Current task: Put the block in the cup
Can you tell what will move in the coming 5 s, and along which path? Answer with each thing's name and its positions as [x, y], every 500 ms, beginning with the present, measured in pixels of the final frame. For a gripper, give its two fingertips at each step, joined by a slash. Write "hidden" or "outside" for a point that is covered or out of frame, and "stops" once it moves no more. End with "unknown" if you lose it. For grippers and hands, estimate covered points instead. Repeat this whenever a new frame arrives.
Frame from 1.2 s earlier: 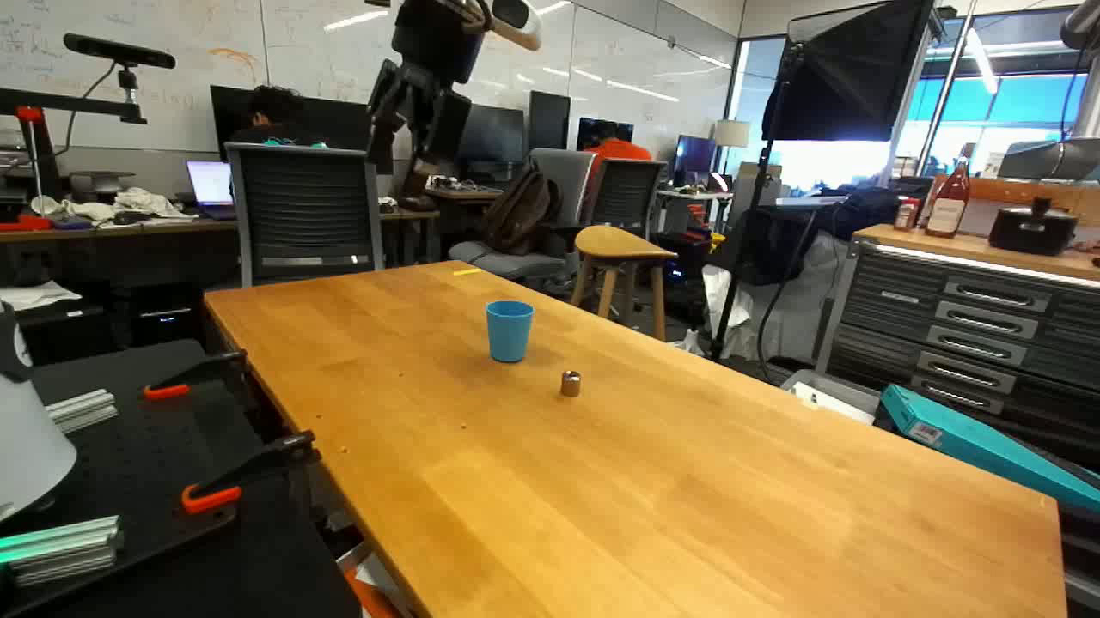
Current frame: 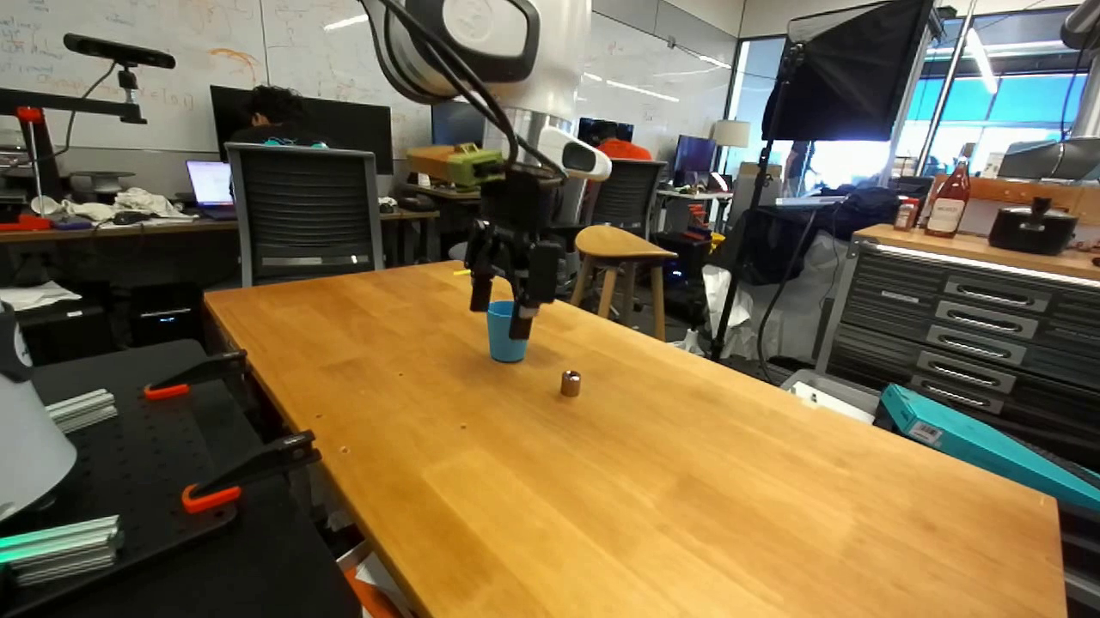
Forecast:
small metal block: [571, 383] [571, 383] [571, 383] [571, 383] [577, 385] [583, 388] [581, 386] [581, 384] [575, 347] [565, 315] [537, 302]
gripper: [518, 341]/[481, 316] [565, 396]/[535, 370] [574, 392]/[550, 368] [571, 399]/[558, 383] [565, 398]/[564, 397] [576, 399]/[565, 386] [595, 396]/[573, 371] [591, 404]/[579, 390] [586, 393]/[579, 384] [569, 317]/[563, 309] [526, 275]/[520, 265]

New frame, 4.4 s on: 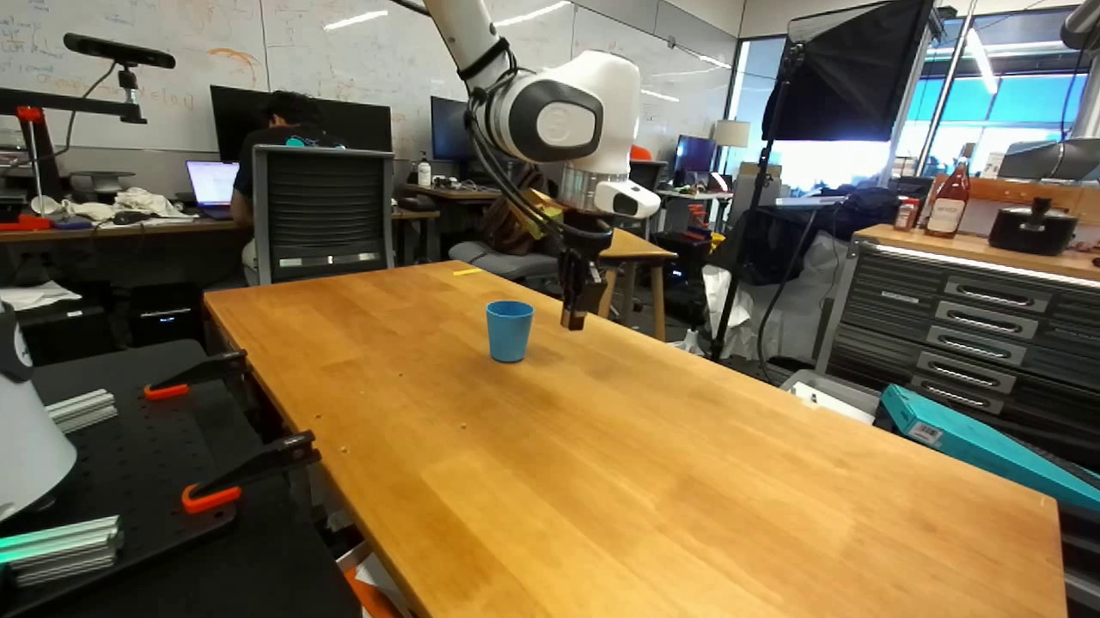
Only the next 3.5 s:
small metal block: [571, 318] [543, 305] [515, 292] [497, 283] hidden hidden hidden hidden
gripper: [577, 334]/[570, 325] [533, 276]/[527, 266] [498, 289]/[493, 279] [504, 294]/[499, 284] [523, 310]/[516, 299] [553, 327]/[535, 301] [575, 312]/[549, 288] [588, 257]/[546, 237]

